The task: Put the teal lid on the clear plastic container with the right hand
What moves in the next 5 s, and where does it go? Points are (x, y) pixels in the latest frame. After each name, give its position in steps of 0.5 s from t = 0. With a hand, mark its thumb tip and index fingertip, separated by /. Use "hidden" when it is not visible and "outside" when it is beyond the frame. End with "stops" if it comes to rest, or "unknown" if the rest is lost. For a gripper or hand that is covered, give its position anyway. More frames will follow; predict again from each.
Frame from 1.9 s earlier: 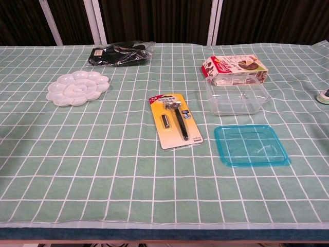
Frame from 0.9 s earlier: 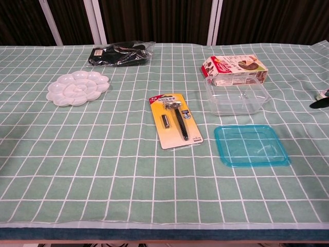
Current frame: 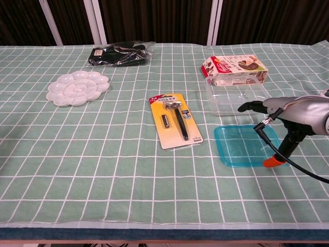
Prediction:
teal plastic lid: (251, 146) (251, 146) (251, 146) (251, 146) (251, 146) (250, 146) (250, 146) (253, 141) (257, 135) (273, 107) (265, 79)
right robot hand: (264, 164)/(238, 110) (258, 166)/(234, 114) (256, 165)/(232, 114) (256, 166)/(232, 116) (256, 168)/(232, 117) (254, 168)/(232, 117) (253, 169)/(231, 117) (257, 165)/(234, 112) (262, 160)/(238, 104) (281, 133)/(253, 75) (271, 100)/(245, 51)

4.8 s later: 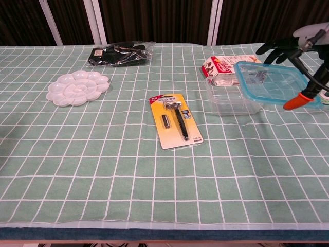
teal plastic lid: (277, 84) (247, 70) (242, 76) (238, 82) (237, 83) (236, 84) (235, 87) stops
right robot hand: (284, 108)/(257, 53) (252, 89)/(227, 48) (245, 93)/(224, 55) (241, 99)/(220, 60) (240, 101)/(220, 61) (240, 102)/(219, 62) (239, 103)/(218, 64) stops

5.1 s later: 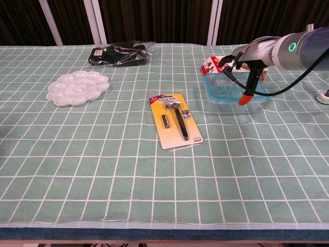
right robot hand: (240, 104)/(218, 66) (240, 103)/(220, 67) (245, 95)/(227, 63) (252, 85)/(237, 52) (253, 81)/(243, 49) (255, 85)/(246, 54) (256, 90)/(247, 60) (253, 85)/(246, 57) (247, 69)/(242, 45) (242, 68)/(238, 42) (242, 73)/(237, 47)

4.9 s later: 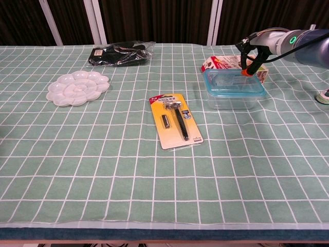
teal plastic lid: (234, 83) (235, 84) (233, 85) (233, 85) (233, 85) (232, 85) (230, 83) (229, 83) (227, 83) (233, 85) (233, 85)
right robot hand: (242, 72)/(237, 46) (243, 76)/(237, 49) (233, 71)/(229, 46) (214, 70)/(211, 45) (213, 71)/(208, 44) (211, 73)/(206, 47) (208, 75)/(203, 49) (207, 77)/(201, 52) (205, 79)/(198, 55) (226, 47)/(230, 21) (270, 39)/(267, 0)

